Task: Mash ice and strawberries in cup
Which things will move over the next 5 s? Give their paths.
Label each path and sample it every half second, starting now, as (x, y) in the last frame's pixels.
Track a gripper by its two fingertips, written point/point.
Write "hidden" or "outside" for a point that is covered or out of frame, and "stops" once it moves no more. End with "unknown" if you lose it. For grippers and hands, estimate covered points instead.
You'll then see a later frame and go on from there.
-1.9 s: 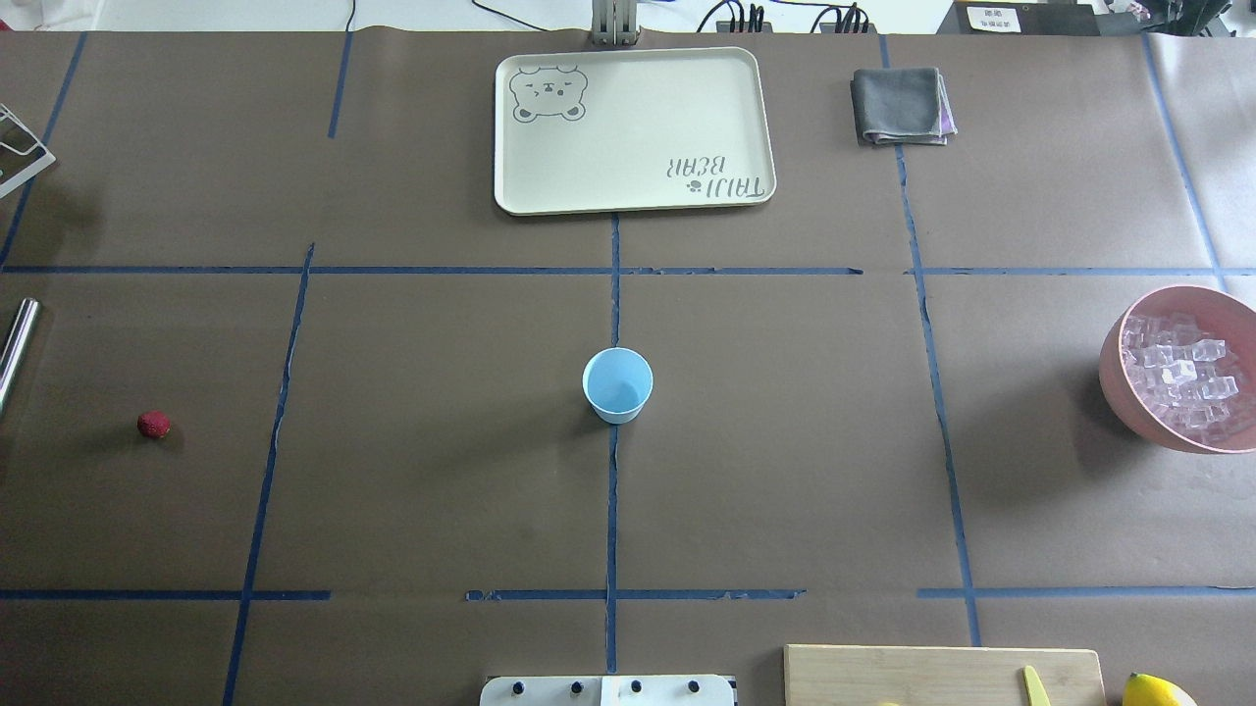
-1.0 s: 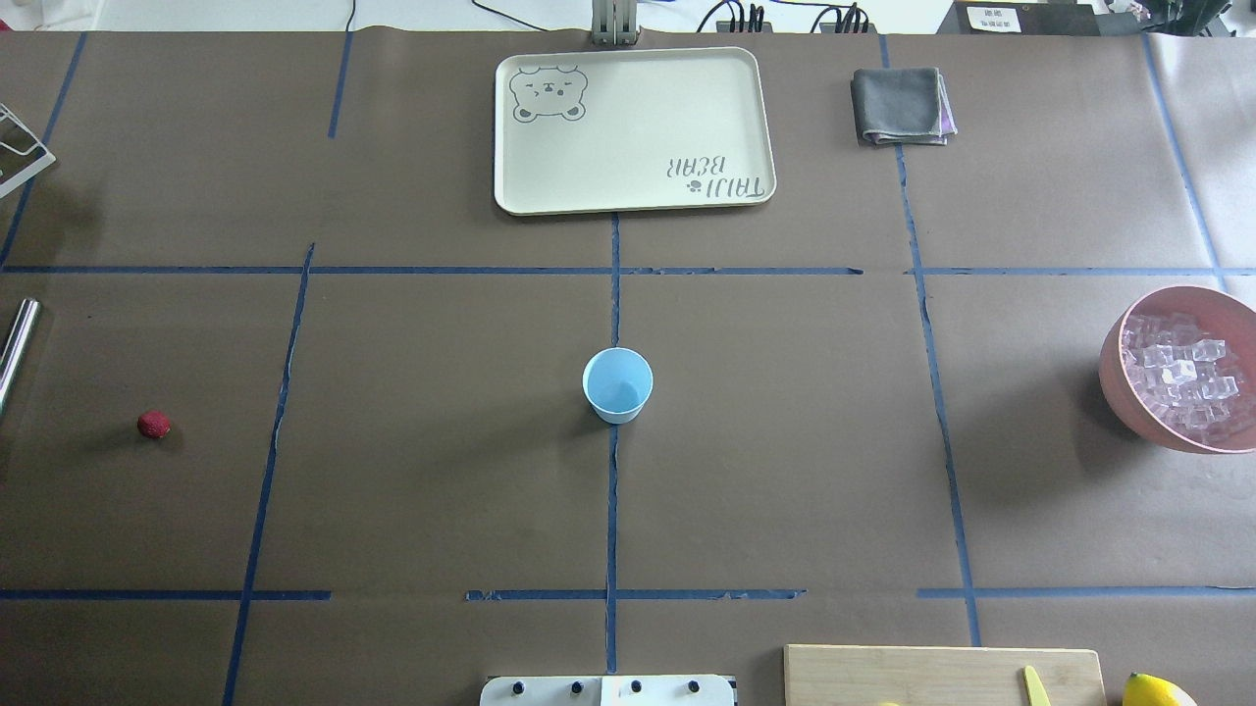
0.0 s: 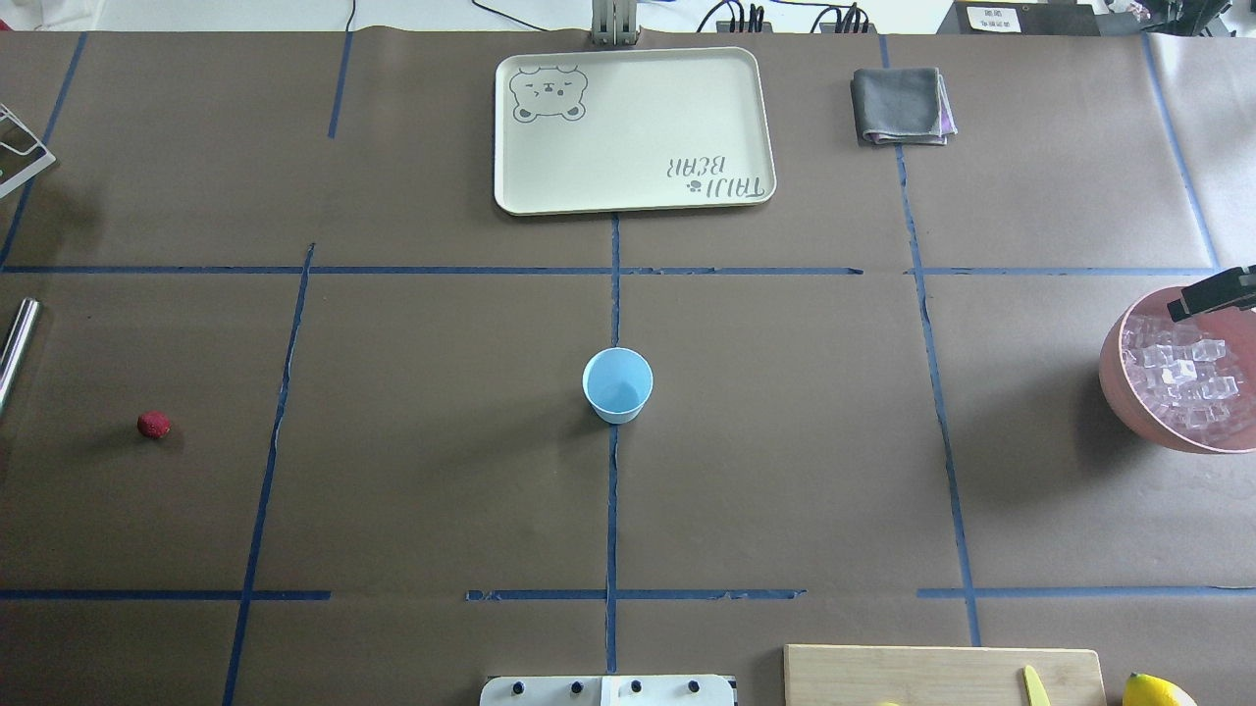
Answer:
clear ice cube: (1175, 373) (1175, 373) (1175, 373) (1175, 373) (1172, 371) (1167, 367) (1149, 342) (1051, 286) (825, 288) hidden hidden
robot's right gripper: (1171, 314)/(1233, 303) (1153, 345)/(1212, 332) (1151, 370)/(1204, 357) (1156, 381)/(1203, 370) (1165, 380)/(1190, 374) (1165, 375)/(1181, 371) (1146, 339)/(1163, 335) (996, 277)/(1013, 275) (798, 284)/(817, 284) (678, 327)/(698, 327) (598, 361)/(618, 362)

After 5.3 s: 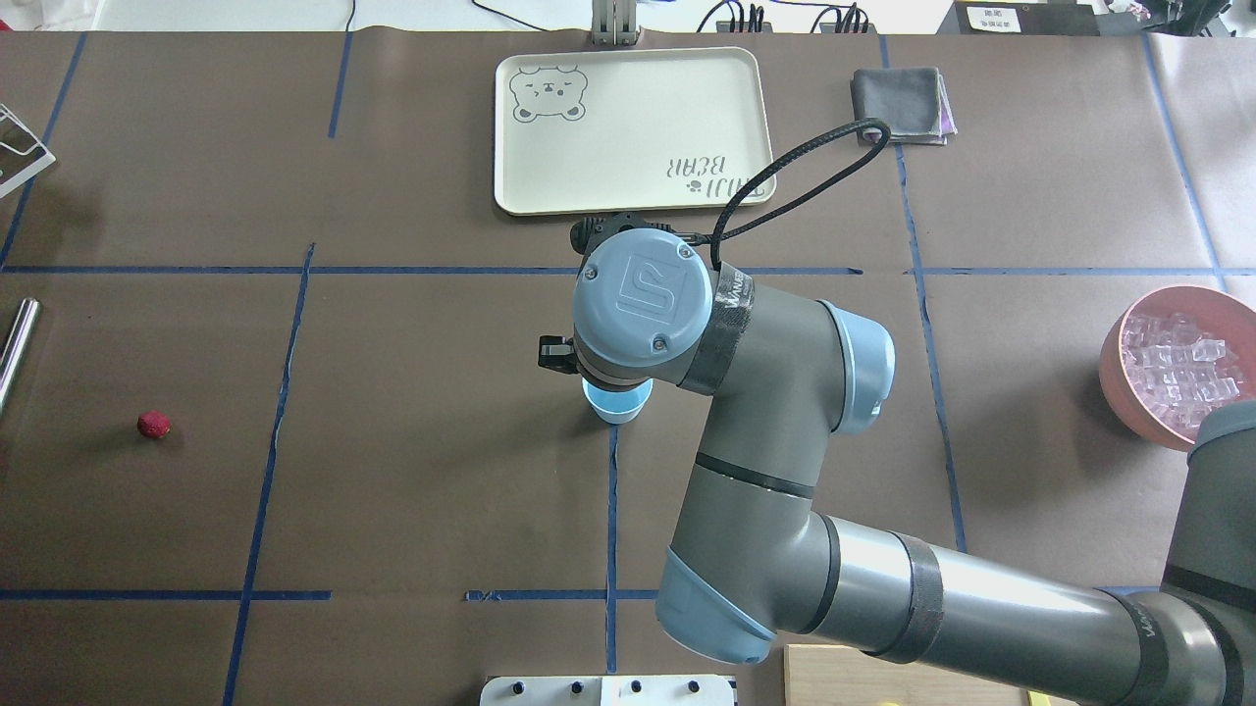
robot's right gripper: (597, 367)/(616, 368) (609, 387)/(631, 388) (586, 396)/(657, 397) (647, 353)/(727, 354) (846, 290)/(922, 274) (1069, 310)/(1139, 283) (1166, 374)/(1233, 344) (1193, 387)/outside (1195, 397)/outside (1193, 402)/(1245, 381) (1203, 402)/(1231, 390)

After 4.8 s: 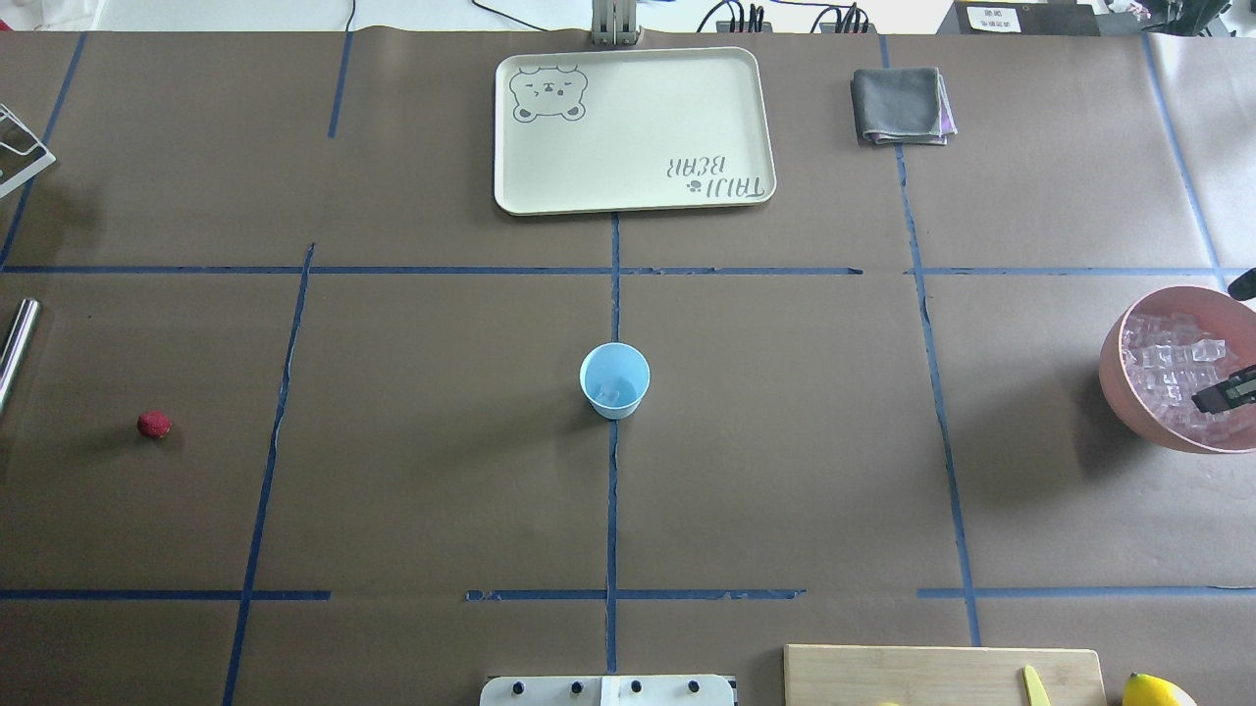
clear ice cube: (1215, 396) (1215, 395) (1198, 363) (1044, 293) (920, 277) hidden hidden hidden hidden (624, 386) (624, 386)
robot's right gripper: (1198, 403)/(1234, 388) (1213, 401)/(1231, 393) (1195, 364)/(1214, 357) (1040, 301)/(1059, 299) (841, 309)/(863, 310) (680, 331)/(701, 334) (618, 359)/(640, 363) (611, 371)/(632, 375) (595, 371)/(645, 378) (599, 362)/(678, 369) (763, 322)/(842, 315)

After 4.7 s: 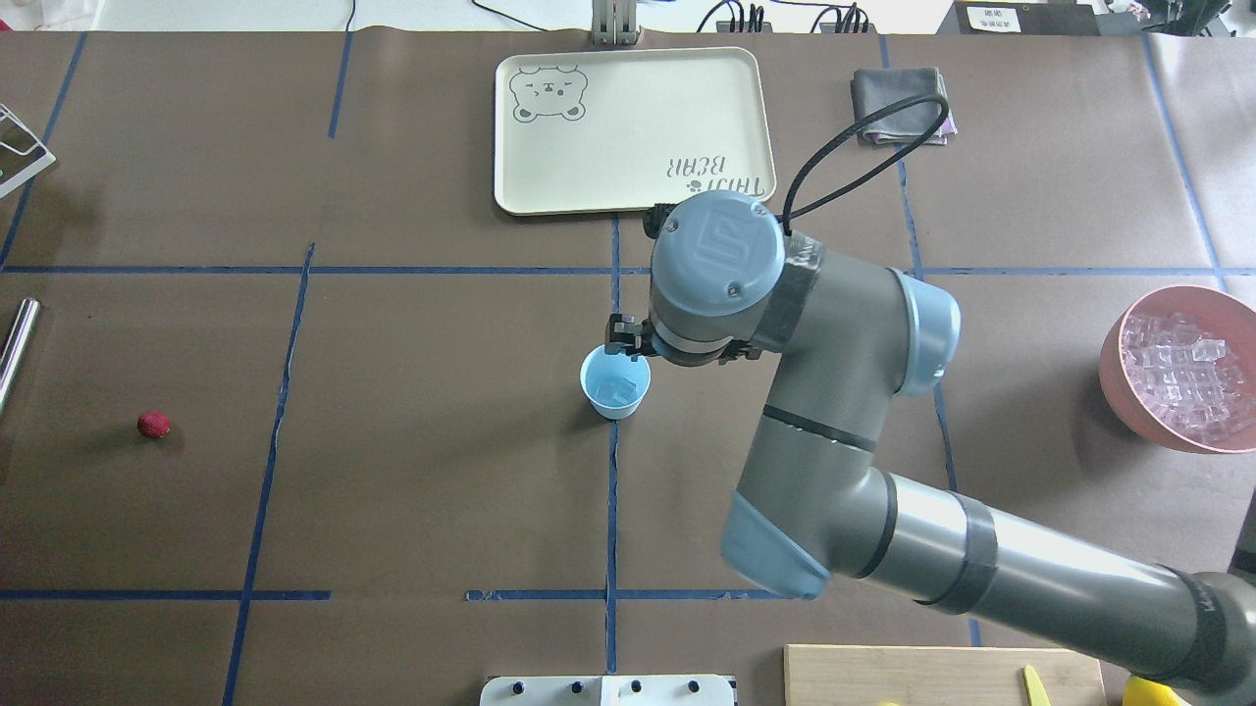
clear ice cube: (1209, 351) hidden hidden (1209, 351) (1209, 351) (1209, 351) (1207, 352) (1197, 355) (1201, 355) (1147, 323) (995, 291)
robot's right gripper: (640, 350)/(720, 353) (864, 305)/(943, 291) (1073, 308)/(1148, 281) (1167, 346)/(1237, 317) (1185, 349)/(1254, 325) (1181, 354)/(1243, 336) (1178, 361)/(1230, 345) (1191, 362)/(1222, 353) (1198, 360)/(1218, 354) (1152, 329)/(1173, 326) (981, 303)/(1000, 302)

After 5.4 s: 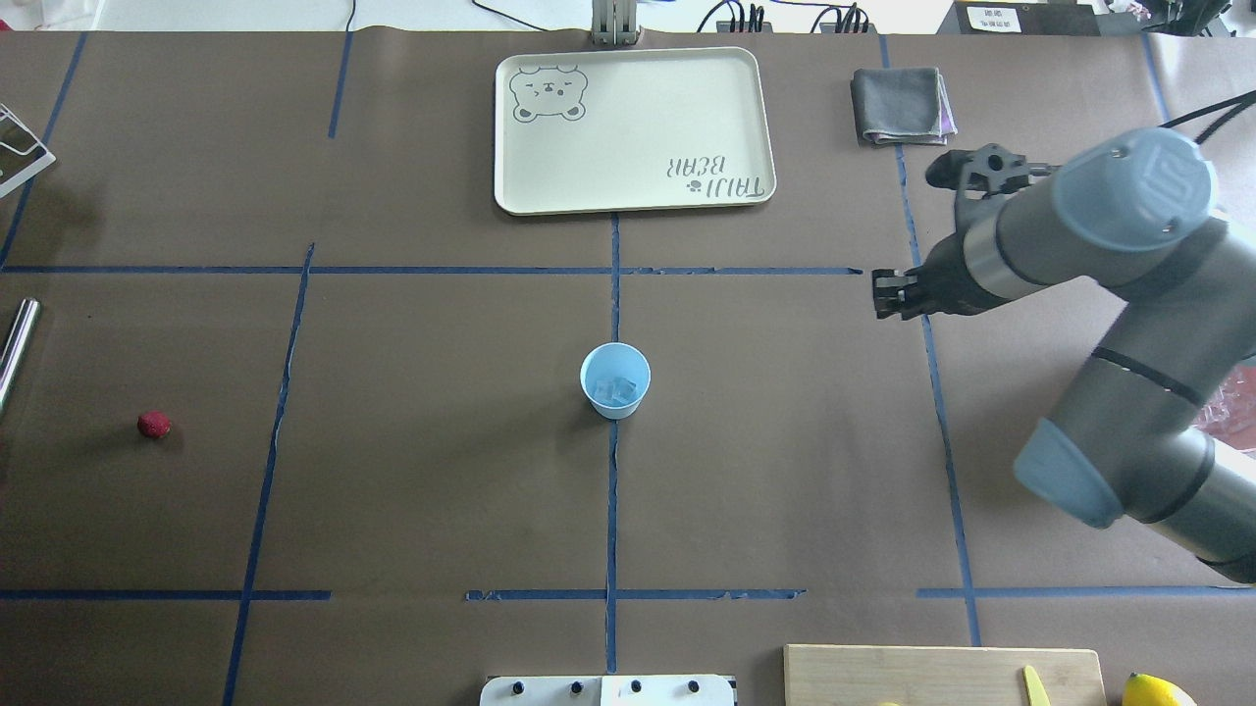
clear ice cube: (885, 296) hidden hidden hidden hidden (603, 388) stops
robot's left gripper: outside outside outside outside outside outside outside outside outside outside outside/(66, 294)
robot's right gripper: (820, 311)/(839, 312) (653, 317)/(673, 322) (602, 353)/(622, 358) (601, 377)/(622, 381) (578, 373)/(647, 385) (655, 312)/(734, 316) (885, 217)/(959, 204) (1163, 243)/(1228, 210) outside outside outside

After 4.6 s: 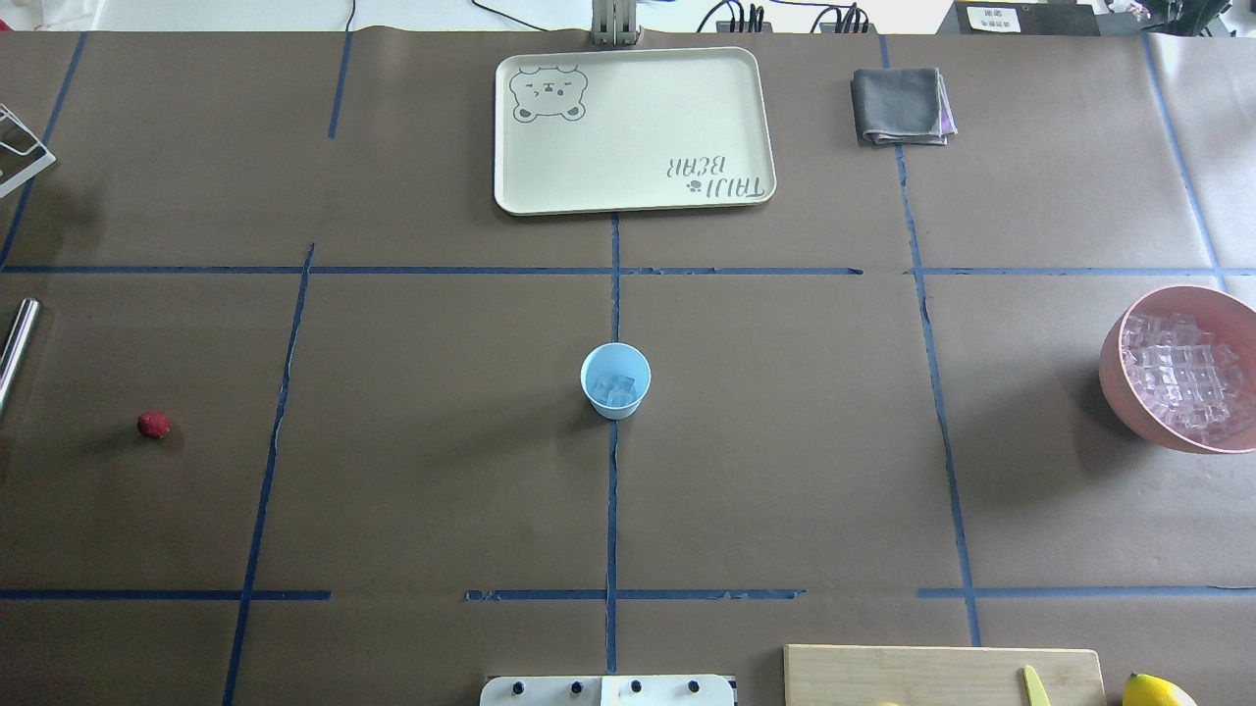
red strawberry: (153, 426) (153, 426) (153, 426) (153, 426) (153, 426) (153, 426) (153, 426) (161, 423) (236, 377) (367, 353) (512, 344)
robot's left gripper: outside (9, 294)/(83, 301) (86, 374)/(158, 381) (102, 415)/(174, 423) (108, 420)/(178, 427) (110, 420)/(179, 428) (137, 425)/(167, 429) (146, 423)/(170, 426) (206, 391)/(231, 393) (352, 335)/(378, 337) (501, 351)/(529, 348)

